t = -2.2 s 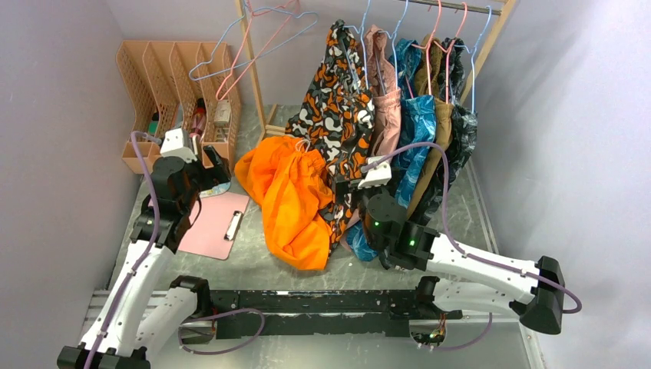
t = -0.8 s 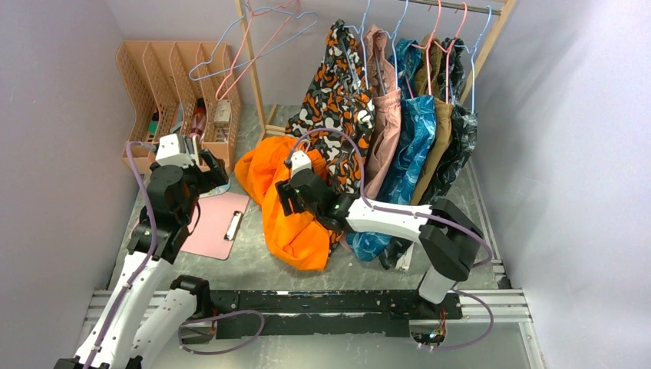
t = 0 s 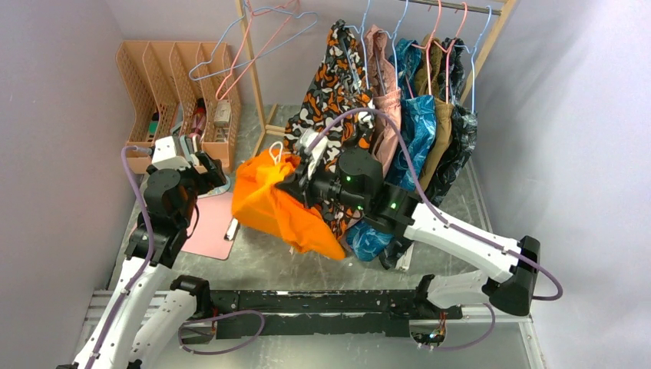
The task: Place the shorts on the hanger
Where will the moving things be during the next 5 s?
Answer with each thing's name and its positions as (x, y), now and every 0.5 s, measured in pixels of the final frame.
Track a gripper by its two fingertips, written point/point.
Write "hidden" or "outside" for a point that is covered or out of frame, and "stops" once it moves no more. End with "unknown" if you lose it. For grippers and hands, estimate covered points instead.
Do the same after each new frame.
orange shorts: (281, 203) (277, 238) (277, 239) (277, 239) (278, 237) (287, 225) (285, 238) (282, 248) (282, 248) (282, 248) (280, 236)
robot's left gripper: (187, 168)/(218, 159) (187, 168)/(217, 159) (185, 169)/(215, 160) (192, 170)/(221, 162) (195, 171)/(223, 164) (218, 159)/(245, 159) (220, 171)/(247, 168) (225, 198)/(251, 193) (236, 236)/(259, 231) (245, 252)/(267, 250) (253, 253)/(254, 253)
robot's right gripper: (276, 186)/(276, 186) (285, 237)/(296, 218) (280, 199)/(299, 191) (287, 194)/(306, 188) (287, 194)/(287, 194) (288, 178)/(288, 178) (292, 267)/(298, 243) (294, 245)/(308, 226) (300, 237)/(316, 221) (303, 236)/(319, 222) (308, 229)/(325, 214)

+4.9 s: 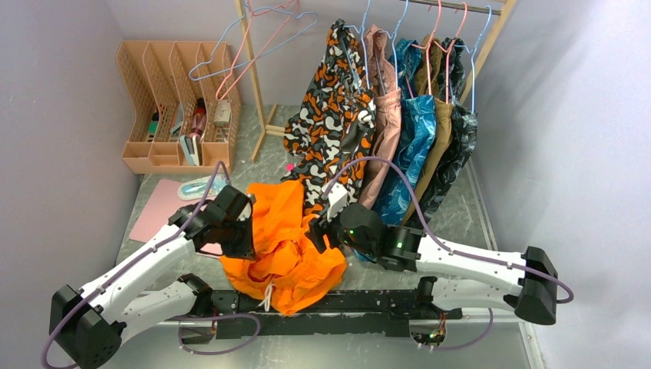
orange shorts: (282, 248) (275, 200) (279, 213) (279, 213) (279, 211) (280, 208) (298, 155) (312, 190) (309, 204) stops
robot's left gripper: (255, 257)/(256, 257) (235, 121)/(235, 121) (244, 200)/(244, 200) (244, 194)/(245, 194) (242, 193)/(243, 193) (232, 182)/(233, 182) (159, 130)/(160, 130) (193, 128)/(205, 128) (259, 196)/(279, 203) (297, 216)/(320, 225) (293, 216)/(315, 217)
robot's right gripper: (306, 231)/(323, 217) (310, 175)/(332, 158) (304, 214)/(321, 201) (294, 213)/(307, 209) (284, 214)/(298, 210) (307, 188)/(307, 188) (348, 88)/(348, 88) (319, 105)/(319, 105) (317, 137)/(317, 137) (320, 140)/(320, 140) (320, 147)/(320, 147)

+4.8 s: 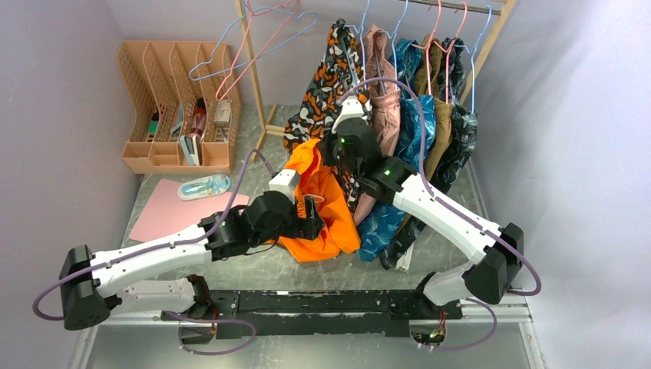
orange shorts: (309, 207) (309, 207) (306, 199) (280, 169) (283, 190) (272, 169) (276, 221) (276, 225) stops
robot's left gripper: (297, 217)/(324, 221) (291, 217)/(311, 217) (275, 191)/(276, 191) (189, 107)/(190, 107) (203, 112)/(204, 112) (192, 121)/(193, 122) (247, 176)/(248, 176) (226, 140)/(227, 140) (242, 196)/(242, 196) (245, 203)/(254, 201) (218, 160)/(250, 155)
robot's right gripper: (319, 144)/(319, 144) (322, 145)/(322, 145) (328, 142)/(328, 142) (352, 99)/(352, 99) (335, 111)/(335, 111) (331, 110)/(331, 110) (328, 165)/(328, 165) (333, 140)/(333, 140) (332, 192)/(332, 192) (323, 194)/(336, 190) (325, 186)/(342, 179)

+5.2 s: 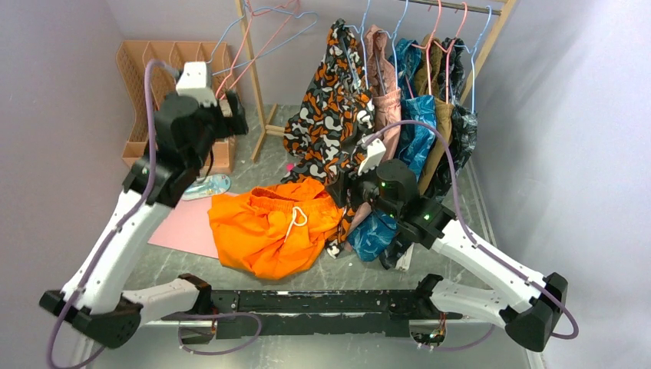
pink wire hanger: (254, 40) (254, 40) (254, 40) (258, 40) (264, 42) (271, 38) (289, 42) (287, 42) (287, 34) (288, 37) (286, 46)
blue wire hanger: (251, 37) (251, 37) (251, 37) (252, 37) (253, 37) (268, 34) (274, 36) (273, 35) (276, 31) (274, 30) (269, 37)
robot's left gripper: (206, 108)/(242, 107) (196, 72)/(230, 71) (221, 77)/(248, 80) (241, 78)/(252, 80) (257, 76)/(259, 76) (257, 69)/(258, 69) (274, 73)/(275, 74) (271, 80)/(272, 80) (276, 75)/(276, 75) (277, 79)/(278, 79) (277, 91)/(278, 91)

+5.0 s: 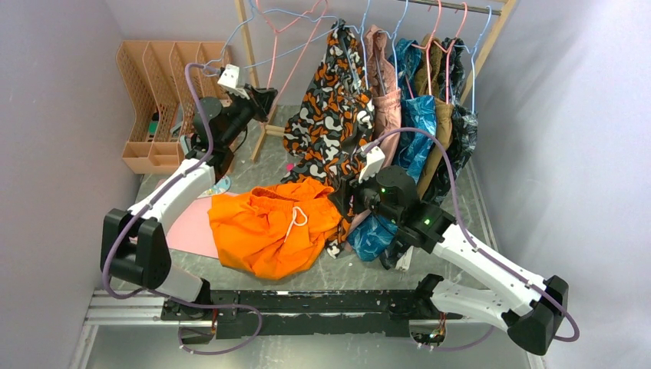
pink wire hanger: (286, 46) (279, 54) (273, 88) (263, 99) (247, 118) (234, 122) (224, 125) (225, 125) (226, 126) (241, 140) (282, 160)
blue wire hanger: (269, 37) (269, 38) (241, 42) (264, 35) (242, 40) (247, 39) (249, 38) (256, 37) (251, 39) stops
robot's left gripper: (277, 90)/(278, 91) (267, 101)/(267, 101) (257, 135)/(258, 135) (246, 147)/(247, 147) (228, 172)/(229, 173) (232, 186)/(232, 186) (223, 172)/(224, 172) (224, 172)/(225, 172) (227, 173)/(228, 173) (218, 172)/(242, 176) (198, 164)/(230, 173)
robot's right gripper: (329, 194)/(345, 187) (329, 194)/(344, 186) (327, 194)/(342, 186) (326, 195)/(341, 188) (318, 186)/(333, 180) (268, 177)/(287, 170) (235, 139)/(257, 137) (215, 142)/(234, 141) (218, 143)/(219, 143) (236, 152)/(236, 152) (290, 163)/(290, 163)

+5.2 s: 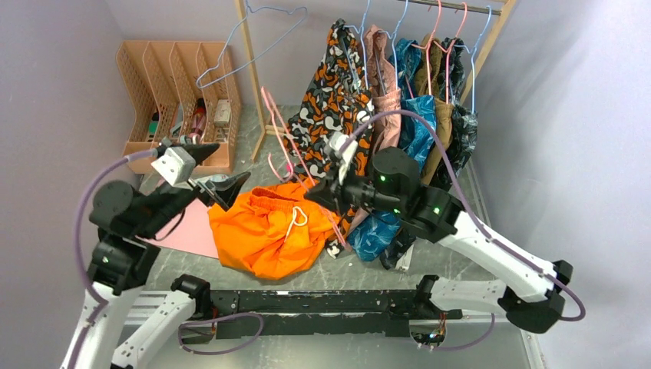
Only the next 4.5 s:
pink wire hanger: (300, 168) (297, 186) (294, 205) (291, 223) (293, 227) (299, 230) (305, 226) (308, 224) stops
robot's left gripper: (222, 144)/(250, 170) (244, 164)/(257, 207) (262, 184)/(265, 226) (276, 195)/(276, 228) (281, 206)/(281, 219) (284, 217)/(284, 219) (288, 218)/(288, 219) stops
robot's right gripper: (305, 194)/(305, 194) (319, 243)/(319, 243) (316, 246)/(316, 246) (308, 242)/(308, 242) (309, 240)/(309, 240) (310, 242)/(310, 228) (297, 216)/(302, 196) (289, 213)/(292, 201) (292, 214)/(292, 214) (289, 213)/(289, 210)

